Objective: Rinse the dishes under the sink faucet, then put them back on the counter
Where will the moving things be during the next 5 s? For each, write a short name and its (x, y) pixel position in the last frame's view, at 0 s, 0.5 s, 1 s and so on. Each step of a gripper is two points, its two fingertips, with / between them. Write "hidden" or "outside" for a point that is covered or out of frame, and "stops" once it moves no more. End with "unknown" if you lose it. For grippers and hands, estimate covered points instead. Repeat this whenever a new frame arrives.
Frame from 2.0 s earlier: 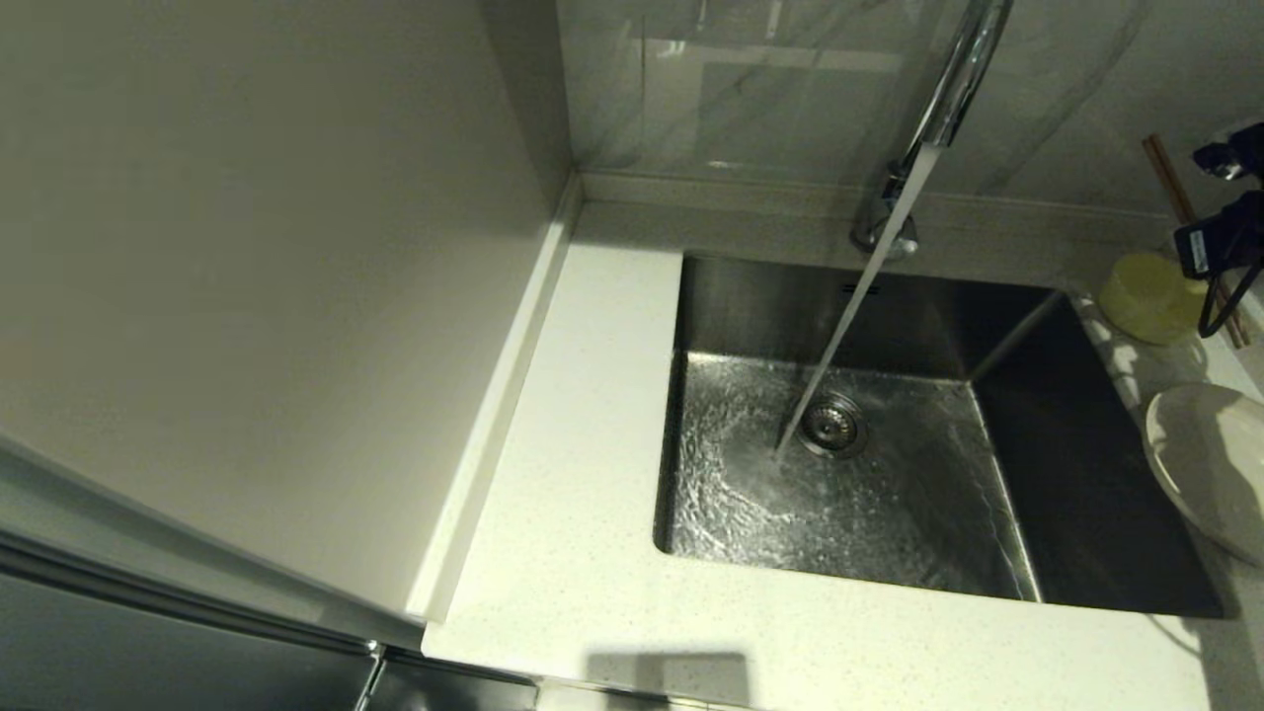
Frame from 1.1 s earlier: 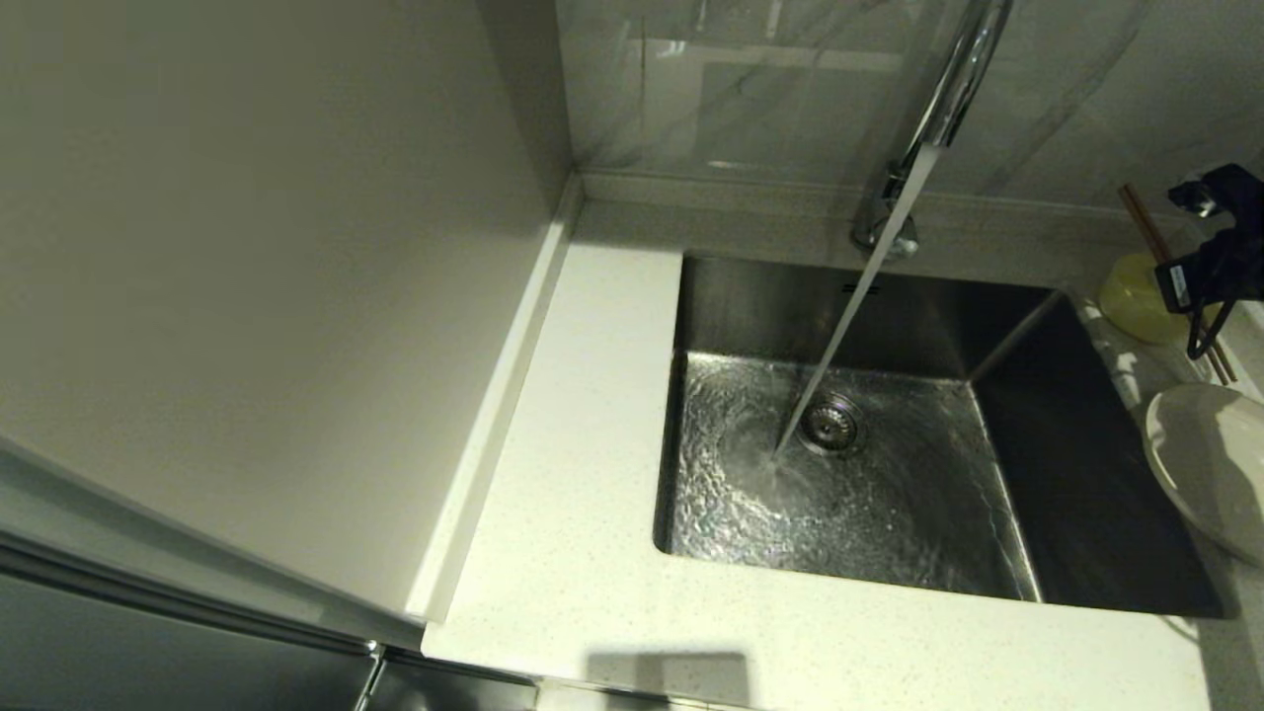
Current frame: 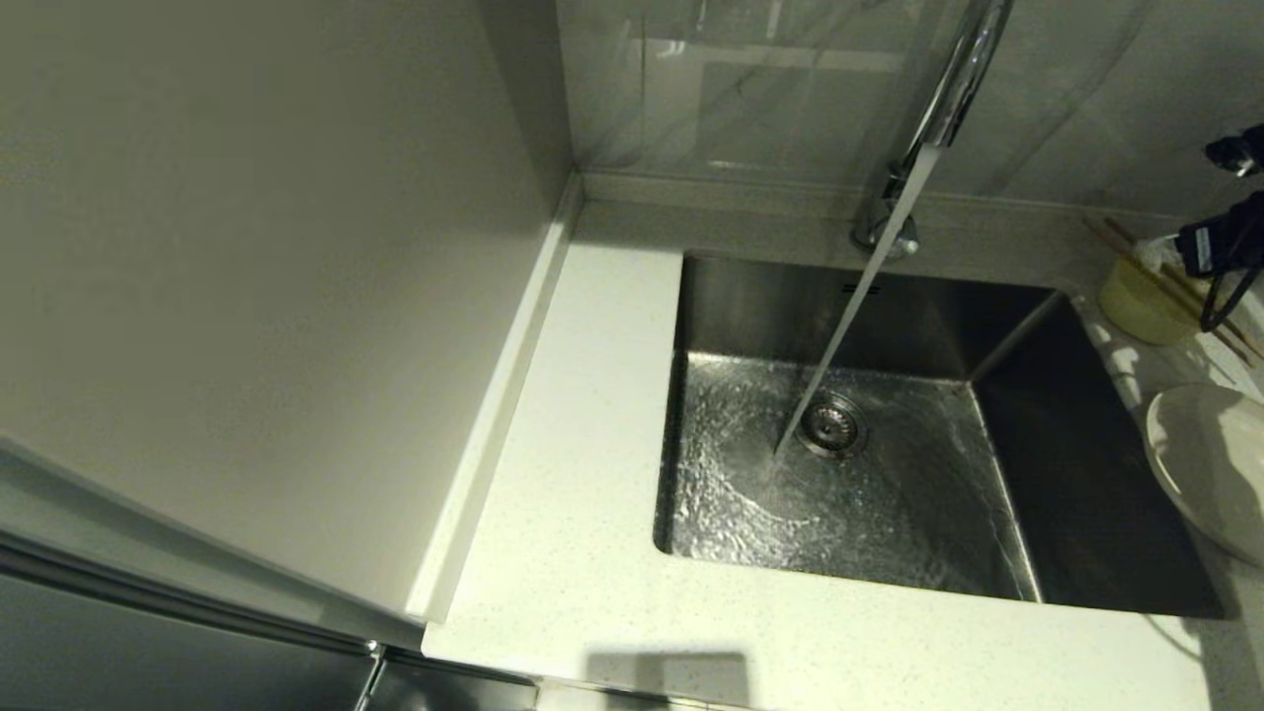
cream plate: (1230, 476) (1230, 476) (1230, 476) (1230, 476) (1230, 476) (1230, 476) (1230, 476) (1187, 455) (1128, 426) (1068, 397) (980, 374)
robot's right gripper: (1160, 229)/(1252, 204) (1233, 178)/outside (1251, 250)/(1253, 250) outside (1185, 423)/(1211, 426) (1132, 406)/(1207, 408) (1118, 416)/(1189, 417) (1151, 421)/(1162, 421) (1154, 378)/(1157, 378) (1030, 361)/(1033, 361) (912, 301)/(913, 301)

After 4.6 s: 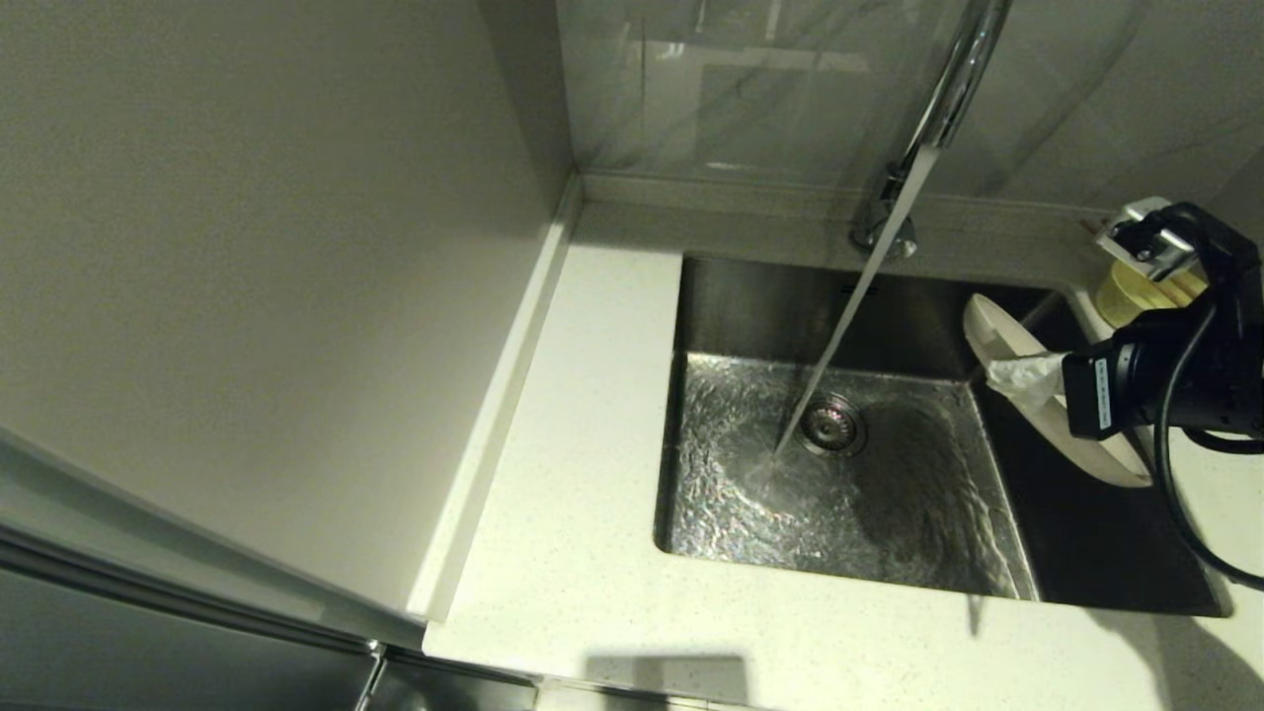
cream plate: (1057, 391) (960, 370) (896, 356) (881, 352) (874, 342) (880, 322) (886, 302) (902, 318) (924, 356) (946, 395) (1009, 311)
robot's right gripper: (1001, 352)/(1004, 351) (893, 279)/(895, 279) (918, 335)/(920, 336) (921, 279)/(922, 281) (881, 247)/(882, 250) (872, 277)/(873, 278) (881, 322)/(883, 321) (872, 348)/(874, 345) (885, 317)/(887, 316) (949, 308)/(950, 309) (1068, 183)/(1068, 186)

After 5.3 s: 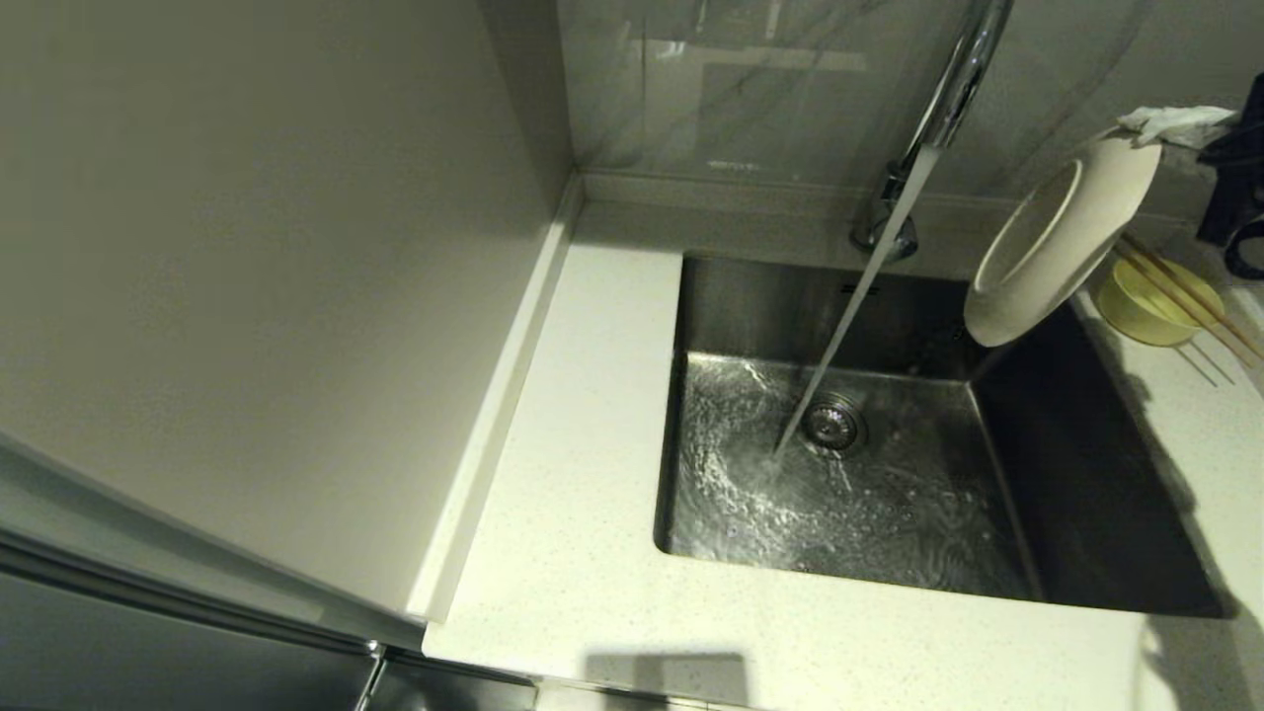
cream plate: (1061, 237) (1070, 254) (1130, 298) (1193, 345) (1256, 391) (1241, 427) (1229, 451) stops
robot's right gripper: (1137, 115)/(1135, 118) (1137, 127)/(1136, 131) (1161, 251)/(1163, 251) outside (1231, 392)/(1234, 391) (1207, 426)/(1210, 425) (1195, 442)/(1230, 434) (1188, 427)/outside (1184, 308)/(1200, 308) (1030, 207)/(1031, 208) (945, 201)/(946, 202)

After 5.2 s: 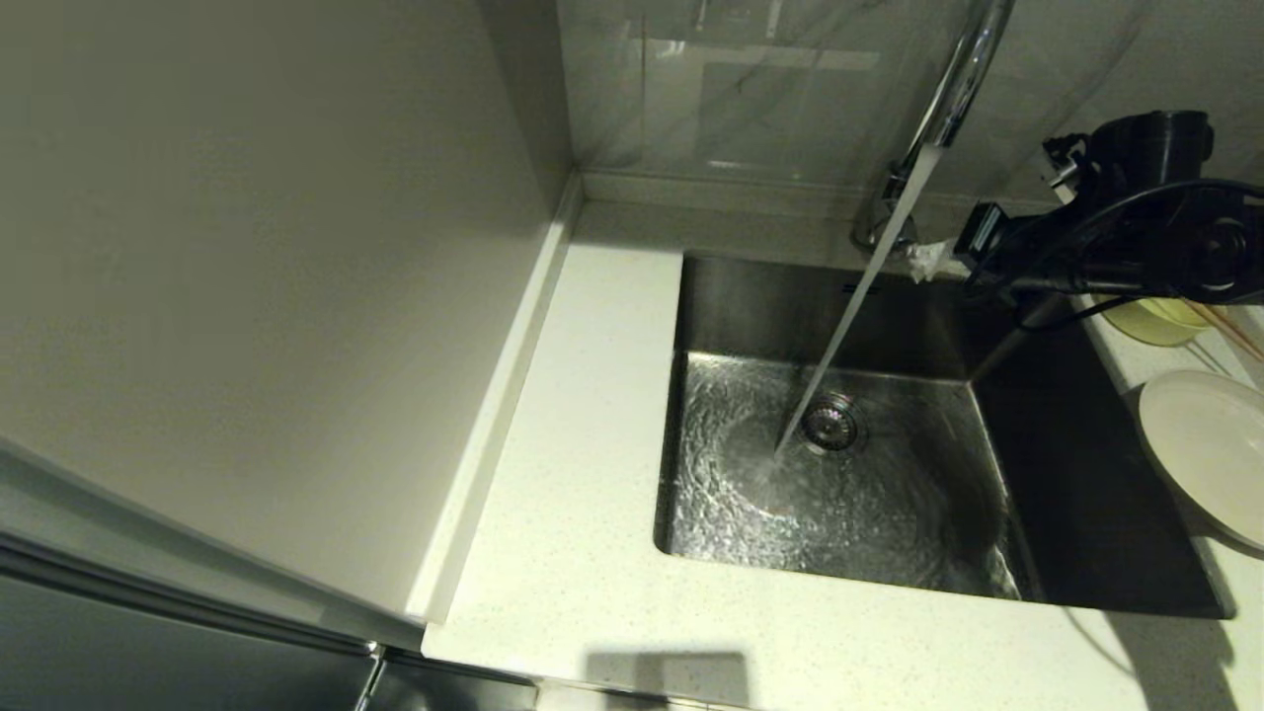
chrome faucet handle: (905, 241) (905, 241) (909, 235) (913, 225) (918, 213) stops
robot's right gripper: (933, 239)/(934, 240) (911, 233)/(912, 235) (895, 198)/(895, 199) (898, 183)/(898, 185) (913, 175)/(913, 177) (923, 169)/(923, 171) (982, 143)/(982, 144) (1116, 238)/(1118, 238) outside outside outside

